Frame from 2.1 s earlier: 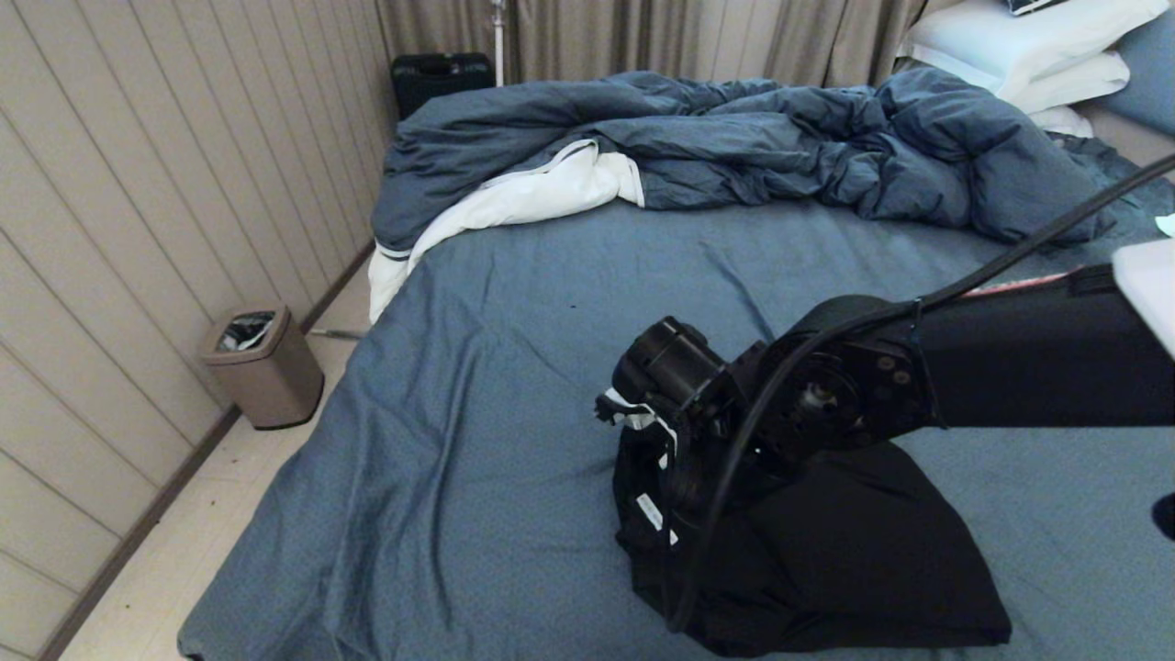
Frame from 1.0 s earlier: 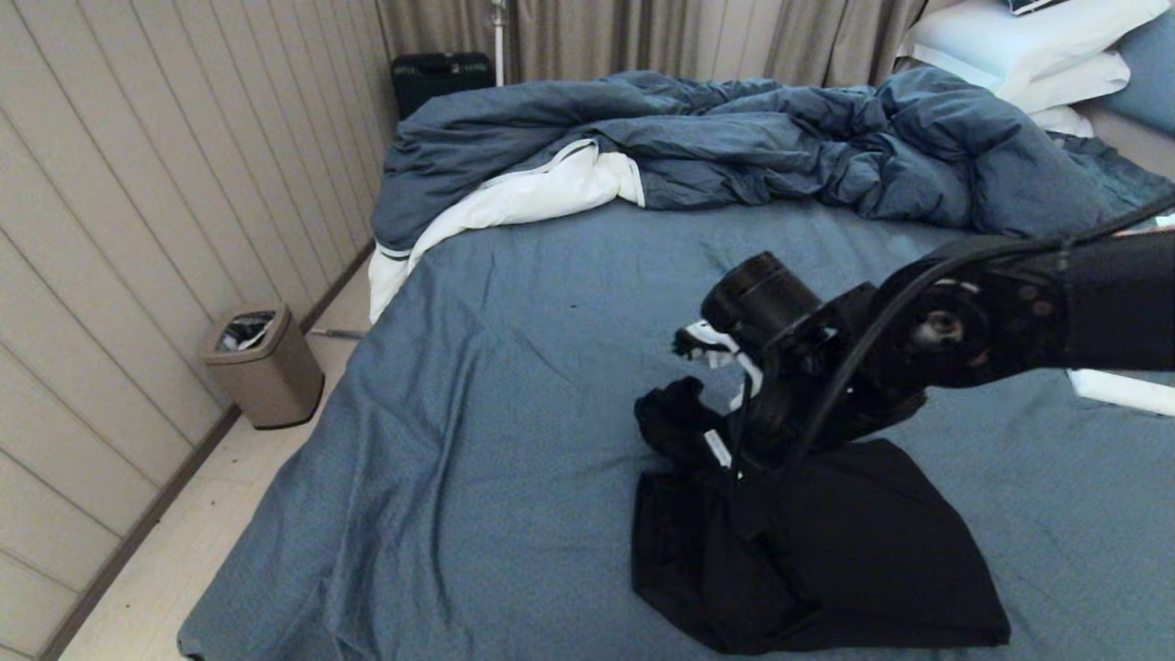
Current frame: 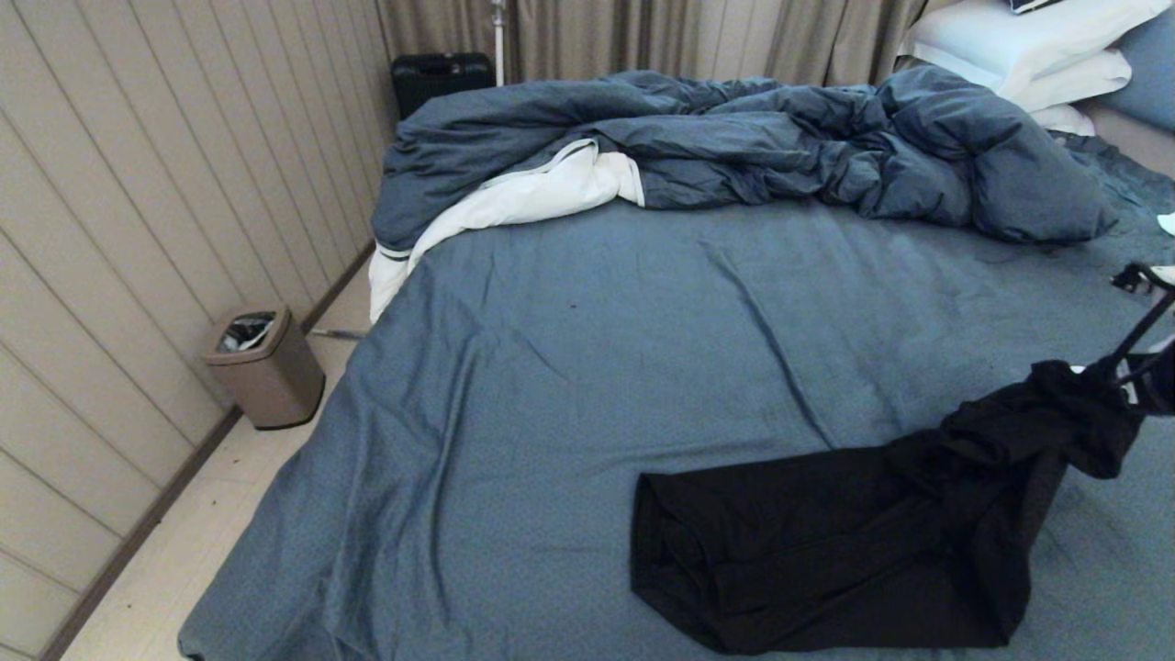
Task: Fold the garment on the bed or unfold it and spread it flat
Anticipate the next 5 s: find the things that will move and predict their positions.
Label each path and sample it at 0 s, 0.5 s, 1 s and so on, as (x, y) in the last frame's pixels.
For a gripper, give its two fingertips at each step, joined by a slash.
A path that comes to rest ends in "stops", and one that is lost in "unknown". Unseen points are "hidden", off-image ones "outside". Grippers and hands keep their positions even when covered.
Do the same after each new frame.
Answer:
black garment: (868, 527) (894, 532) stops
robot's left gripper: outside outside outside outside outside outside (222, 536)/(224, 536) (492, 536)/(546, 530) (580, 558)/(672, 548) (622, 580)/(725, 576) (610, 565)/(707, 566)
robot's right gripper: (1092, 416)/(1098, 416) (1144, 462)/(1149, 463) (1115, 475)/(1170, 483) (1140, 446)/outside outside (1051, 364)/(1052, 365) (992, 302)/(993, 303) (954, 285)/(955, 286) stops

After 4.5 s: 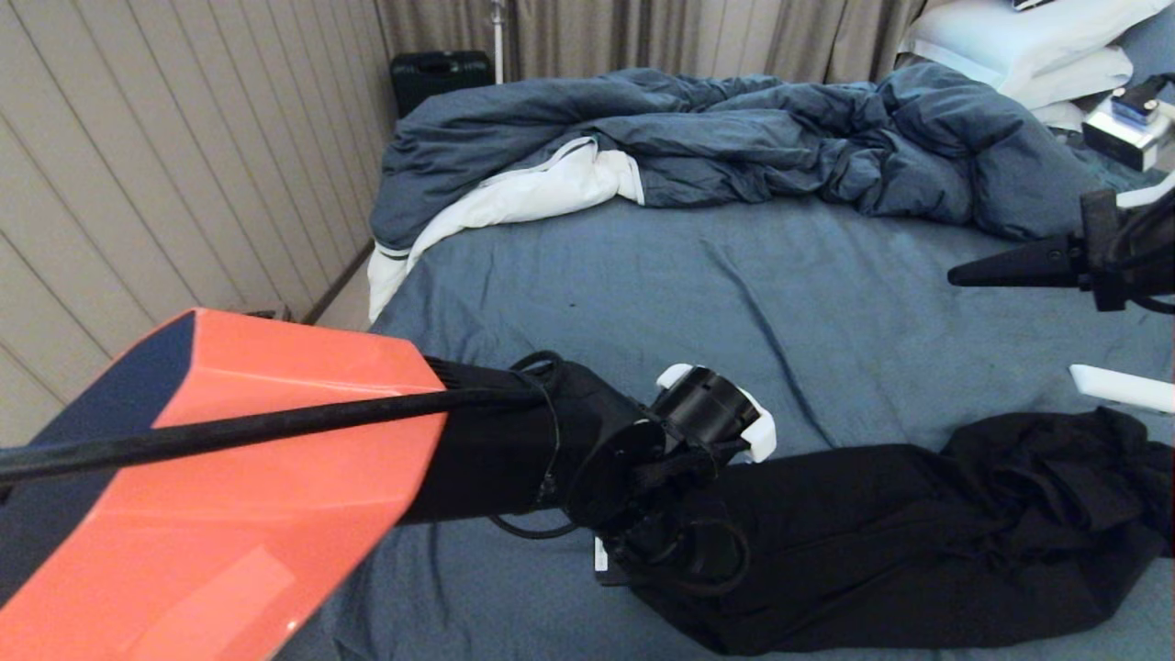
black garment: (900, 533) (900, 533) (900, 533) (893, 532) (852, 529) (771, 531) (690, 532) (668, 533) stops
robot's left gripper: (623, 578)/(725, 575) (610, 566)/(707, 566) (639, 567)/(691, 568) (655, 557)/(659, 557) (567, 525)/(570, 525) (418, 542)/(422, 541) (314, 533)/(331, 530) (285, 528)/(359, 514) (261, 476)/(315, 466) (202, 567)/(205, 566) (20, 659)/(23, 659)
robot's right gripper: (949, 282)/(950, 284) (947, 285)/(948, 286) (945, 283)/(946, 284) (947, 281)/(948, 282) (947, 282)/(948, 283) (943, 284)/(944, 285) (940, 287)/(941, 288) (939, 287)/(940, 288) (935, 298)/(936, 299) (933, 368)/(934, 369) (953, 449)/(955, 449)

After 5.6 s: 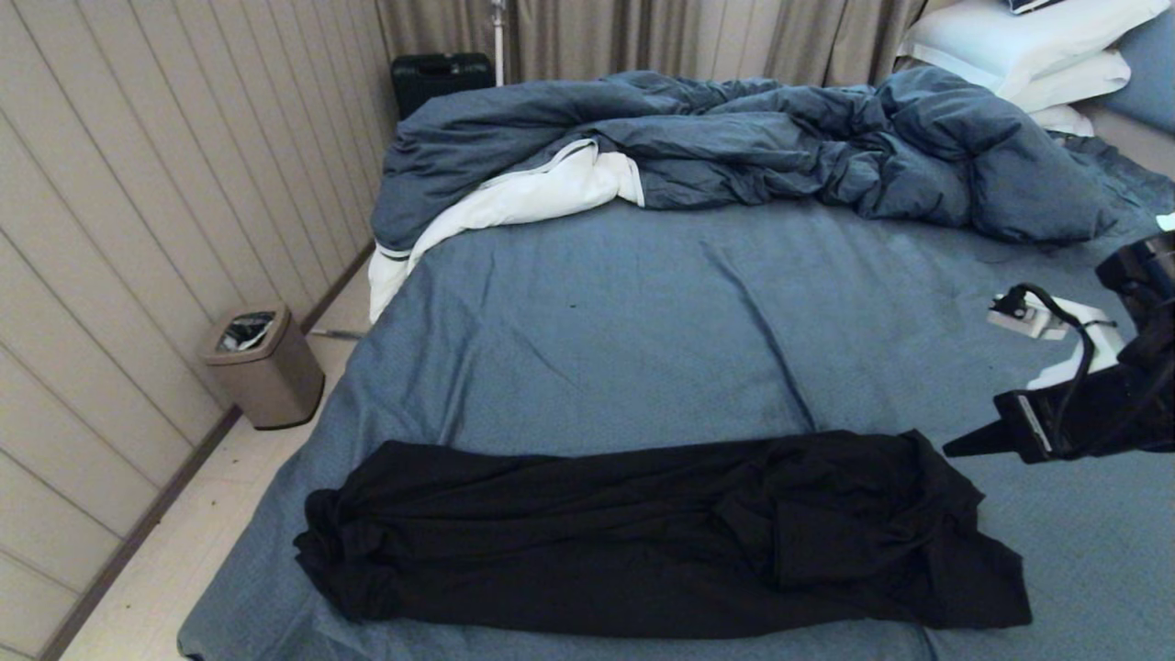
robot's right gripper: (948, 458)/(950, 458) (948, 458)/(950, 458) (933, 483)/(936, 482) (912, 523)/(953, 504) (857, 511)/(915, 484) (848, 503)/(882, 486) (861, 457)/(863, 456) (833, 394)/(835, 394) (801, 354)/(804, 354) (789, 360)/(791, 360) (782, 349)/(807, 351)

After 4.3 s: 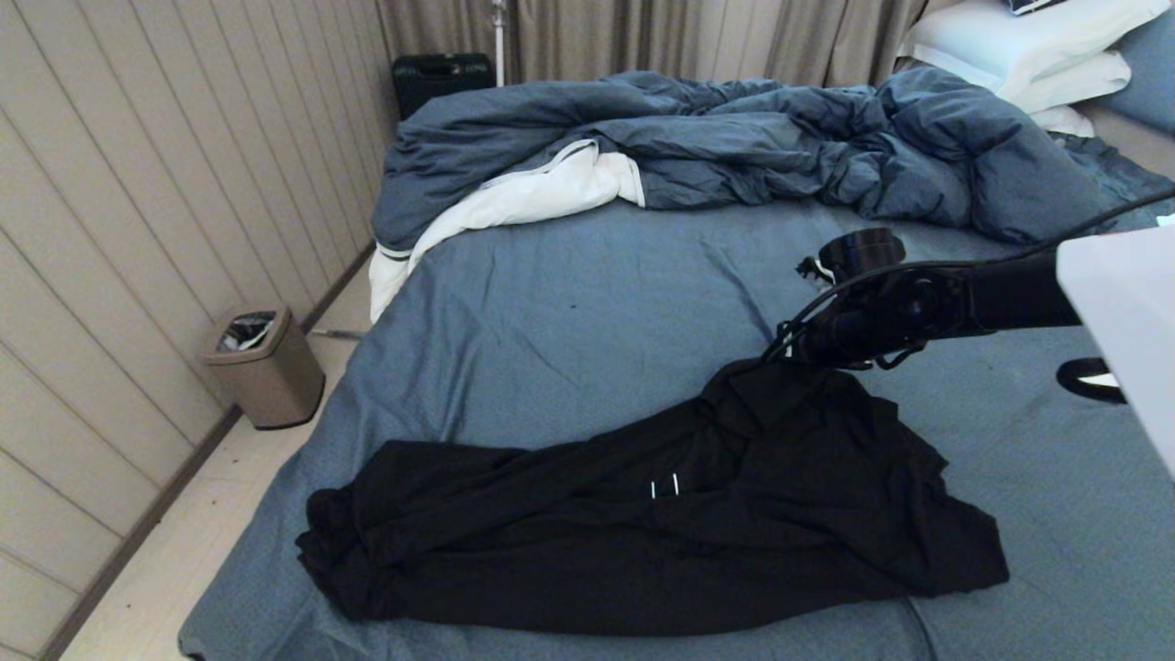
robot's left gripper: outside outside outside outside (330, 481)/(331, 481) (481, 495)/(491, 501) (477, 467)/(525, 512) (451, 462)/(507, 518) (481, 480)/(489, 487) (479, 425)/(480, 426) (457, 392)/(458, 393)
robot's right gripper: (791, 357)/(793, 358) (791, 354)/(793, 355) (775, 344)/(820, 347) (798, 327)/(866, 333) (891, 356)/(923, 359) (913, 390)/(916, 390) (913, 401)/(916, 401) (910, 405)/(912, 406) (905, 409)/(907, 410) (902, 415)/(905, 415) (901, 418)/(903, 419)

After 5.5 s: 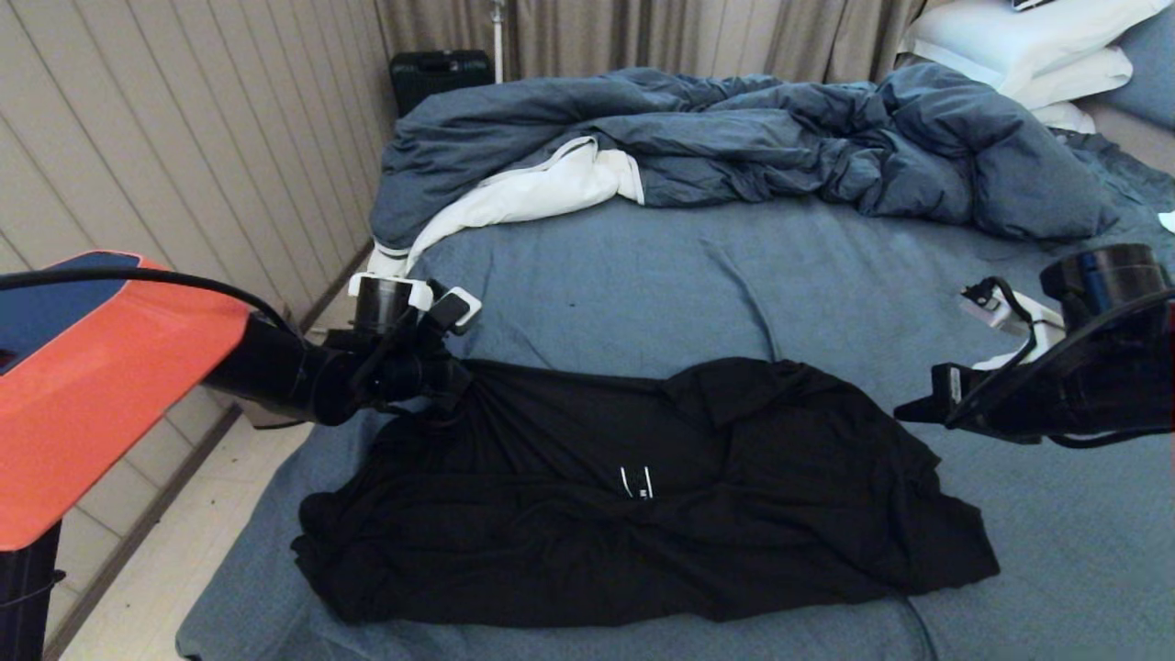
robot's left gripper: (453, 372)/(455, 373) (428, 364)/(464, 388) (400, 336)/(458, 366) (403, 396)/(425, 407) (408, 394)/(429, 410) (412, 411)/(458, 453) (409, 422)/(463, 473) (426, 432)/(451, 455) (425, 420)/(426, 421) (383, 372)/(384, 373) (380, 380)/(381, 381)

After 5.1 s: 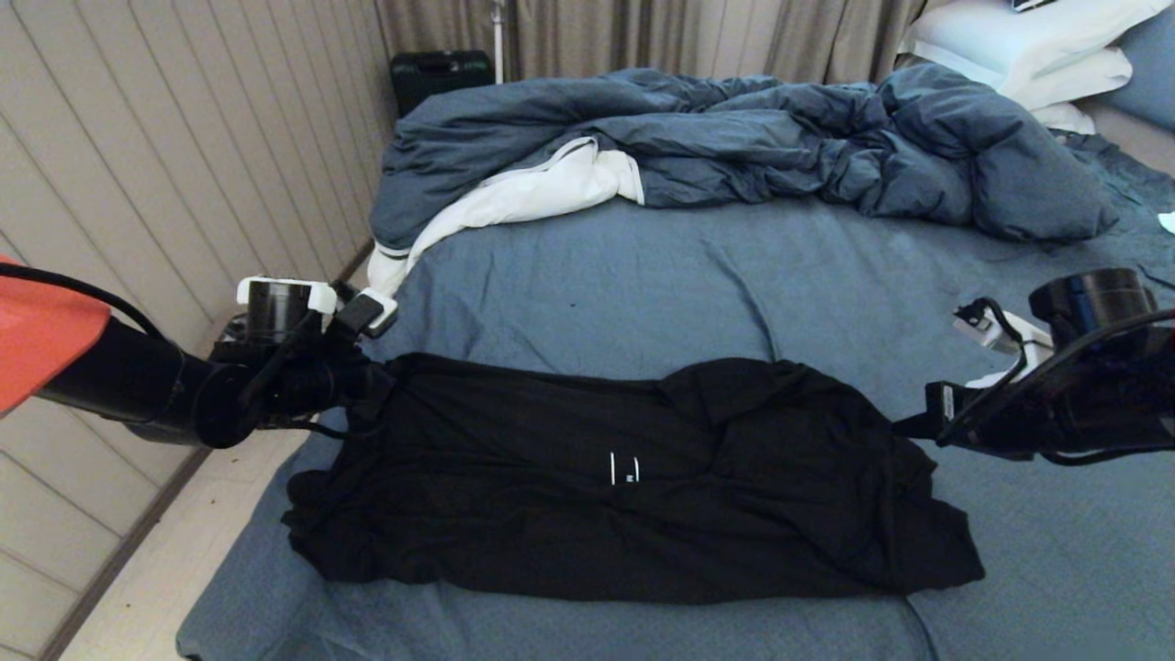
robot's left gripper: (381, 381)/(382, 382) (359, 359)/(399, 382) (324, 307)/(387, 336) (332, 308)/(405, 340) (407, 380)/(421, 384) (438, 438)/(440, 439) (455, 476)/(490, 494) (440, 472)/(499, 509) (438, 482)/(486, 512) (461, 492)/(462, 493) (444, 487)/(456, 494)
robot's right gripper: (892, 437)/(894, 437) (892, 436)/(894, 437) (893, 437)/(895, 438) (892, 437)/(895, 438) (896, 438)/(898, 439) (897, 444)/(900, 444) (897, 462)/(900, 462) stops

